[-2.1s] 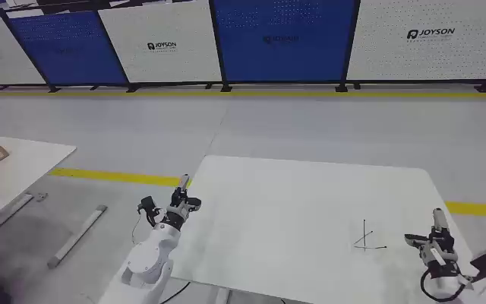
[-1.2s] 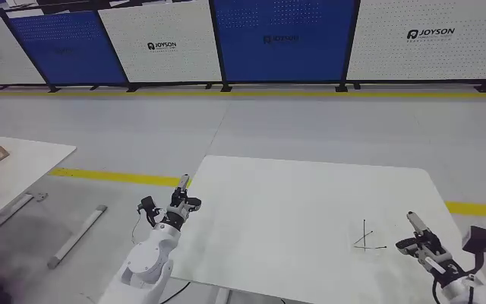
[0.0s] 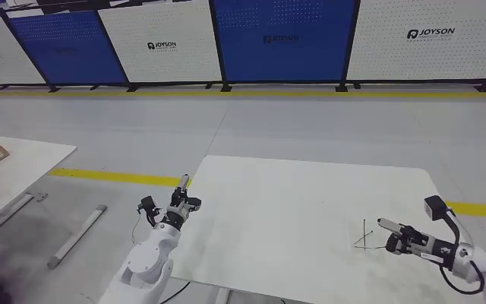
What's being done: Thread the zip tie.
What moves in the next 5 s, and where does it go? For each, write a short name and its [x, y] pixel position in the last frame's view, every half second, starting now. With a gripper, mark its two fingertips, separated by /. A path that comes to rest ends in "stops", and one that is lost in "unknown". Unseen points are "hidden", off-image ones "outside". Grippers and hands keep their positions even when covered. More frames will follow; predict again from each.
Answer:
robot's right gripper: [379, 222]/[386, 242] [381, 224]/[389, 242] [360, 227]/[380, 245] [372, 230]/[392, 246] [370, 236]/[397, 252] [368, 234]/[397, 254] [374, 236]/[400, 256] [378, 244]/[392, 255] [379, 244]/[387, 251] [381, 246]/[386, 249] [386, 245]/[386, 245]

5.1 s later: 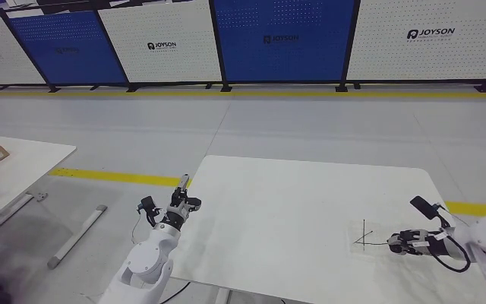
black zip tie: [372, 244] [376, 242] [371, 230] [343, 235] [327, 224] [312, 223] [307, 217] [301, 211] [294, 211] [287, 210] [282, 212]
robot's left gripper: [195, 198]/[186, 173] [195, 198]/[186, 173] [195, 198]/[186, 173] [195, 198]/[186, 173] [195, 198]/[186, 173] [195, 198]/[186, 173] [202, 198]/[191, 171] [224, 206]/[214, 172] [244, 225]/[235, 187] [258, 228]/[248, 187] [273, 235]/[262, 191]
robot's right gripper: [387, 244]/[388, 244] [392, 243]/[392, 244] [387, 231]/[387, 231] [362, 237]/[362, 237] [348, 223]/[348, 223] [325, 221]/[325, 221] [323, 208]/[323, 207] [314, 210]/[314, 210] [302, 209]/[302, 209] [297, 208]/[297, 208] [286, 212]/[286, 212]

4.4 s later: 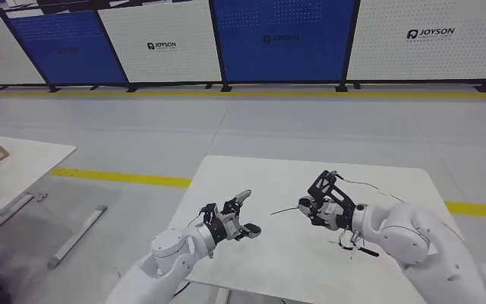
black zip tie: [288, 210] [283, 212] stops
robot's left gripper: [258, 228]/[248, 187] [268, 233]/[256, 190] [279, 239]/[266, 193] [280, 232]/[265, 187] [281, 219]/[276, 201] [281, 212]/[281, 212] [281, 221]/[273, 195] [277, 236]/[264, 191] [280, 234]/[267, 192] [277, 218]/[273, 204] [278, 215]/[275, 203]
robot's right gripper: [297, 208]/[297, 208] [288, 211]/[288, 211] stops

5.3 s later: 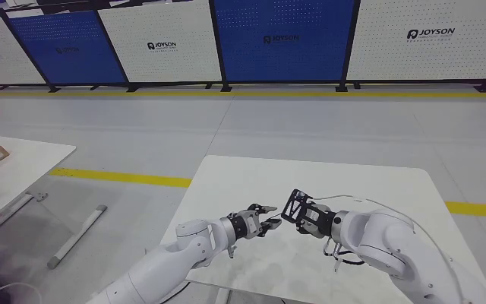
black zip tie: [281, 214] [280, 215] [278, 217] [273, 211] [269, 209] [267, 208] [271, 210] [273, 211] stops
robot's left gripper: [279, 218]/[276, 205] [278, 213]/[278, 213] [278, 214]/[278, 213] [271, 206]/[271, 205] [271, 206]/[271, 206] [265, 202]/[265, 202] [266, 203]/[266, 203] [271, 203]/[271, 203] [271, 203]/[271, 203] [272, 205]/[272, 205] [273, 208]/[274, 203]
robot's right gripper: [286, 213]/[286, 213] [286, 213]/[286, 213] [281, 227]/[295, 199] [290, 226]/[313, 200] [290, 226]/[313, 201] [292, 219]/[302, 213] [293, 217]/[300, 216] [285, 216]/[291, 220] [291, 216]/[294, 222] [285, 217]/[286, 218] [285, 216]/[285, 216]

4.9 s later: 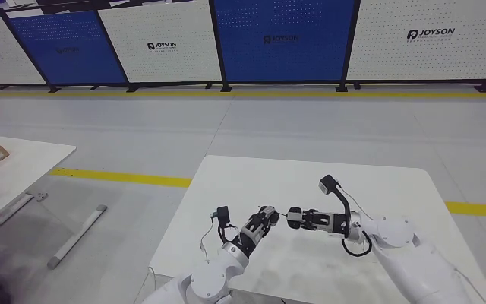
black zip tie: [274, 211] [273, 214] [273, 215] [273, 215] [273, 215] [273, 215] [273, 214] [272, 216] [271, 214] [255, 196] [254, 193]
robot's left gripper: [273, 206]/[273, 205] [274, 222]/[274, 198] [273, 220]/[272, 196] [273, 214]/[272, 199] [276, 210]/[276, 210] [276, 216]/[275, 204] [275, 209]/[275, 209] [273, 211]/[274, 211] [273, 209]/[273, 209] [255, 191]/[255, 191] [253, 188]/[253, 187]
robot's right gripper: [285, 217]/[285, 217] [284, 217]/[284, 217] [284, 219]/[284, 219] [284, 219]/[284, 219] [284, 219]/[284, 219] [284, 219]/[284, 219] [283, 219]/[283, 219] [307, 212]/[304, 219] [311, 212]/[307, 220] stops

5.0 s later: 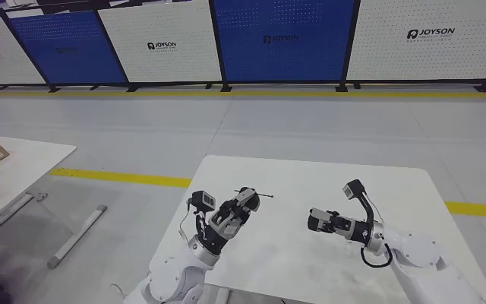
black zip tie: [254, 193] [260, 202] [262, 210] [263, 217] [264, 224] [257, 211] [251, 200] [251, 198] [263, 210] [271, 219] [271, 219]
robot's left gripper: [253, 188]/[253, 187] [255, 191]/[255, 191] [267, 218]/[267, 218] [266, 217]/[266, 217] [266, 220]/[266, 220] [261, 203]/[261, 203] [253, 195]/[252, 195] [248, 190]/[248, 189] [264, 207]/[264, 206] [273, 214]/[273, 214] [273, 214]/[273, 214]
robot's right gripper: [311, 212]/[307, 220] [311, 212]/[307, 220] [311, 212]/[307, 220] [311, 212]/[307, 220] [311, 212]/[307, 220] [311, 212]/[307, 220] [311, 212]/[307, 220] [311, 212]/[307, 220] [311, 212]/[307, 220] [311, 212]/[307, 220] [322, 209]/[325, 215]

